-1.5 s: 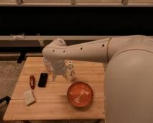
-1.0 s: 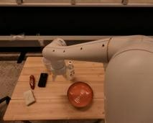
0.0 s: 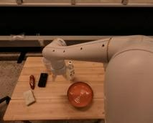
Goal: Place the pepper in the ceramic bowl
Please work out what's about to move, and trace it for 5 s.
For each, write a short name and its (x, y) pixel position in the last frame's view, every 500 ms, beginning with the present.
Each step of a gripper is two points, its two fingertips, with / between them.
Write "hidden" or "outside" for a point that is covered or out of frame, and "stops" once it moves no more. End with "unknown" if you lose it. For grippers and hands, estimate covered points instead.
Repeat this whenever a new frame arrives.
robot's right gripper: (54, 81)/(69, 80) (54, 81)/(69, 80) (54, 81)/(69, 80) (51, 83)/(66, 80) (36, 86)/(50, 81) (27, 88)/(41, 83) (21, 92)/(35, 86) (20, 89)/(34, 83) (22, 87)/(35, 81) (27, 85)/(34, 82) (30, 83)/(31, 83)

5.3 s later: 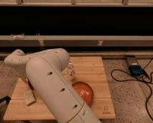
dark red pepper: (31, 83) (36, 80) (36, 80) (36, 80) (36, 80) (36, 80) (36, 80) (36, 80) hidden hidden hidden
robot's right gripper: (30, 84)/(31, 83) (30, 81)/(31, 81) (35, 79)/(36, 78) (40, 79)/(44, 77) (28, 84)/(42, 77) (21, 86)/(38, 77) (21, 86)/(36, 77) (23, 87)/(37, 78) stops

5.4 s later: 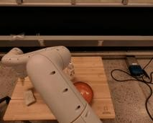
dark red pepper: hidden hidden hidden hidden hidden hidden (33, 80) (43, 84) (54, 87) (64, 88) (71, 89)
robot's right gripper: (23, 86)/(37, 78) (23, 86)/(37, 77) (23, 84)/(37, 76) (26, 83)/(39, 75) (29, 83)/(38, 77) (31, 81)/(34, 79) (31, 79)/(32, 78) (40, 81)/(41, 80) (53, 83)/(54, 83) (63, 83)/(64, 83) (69, 84)/(76, 84)

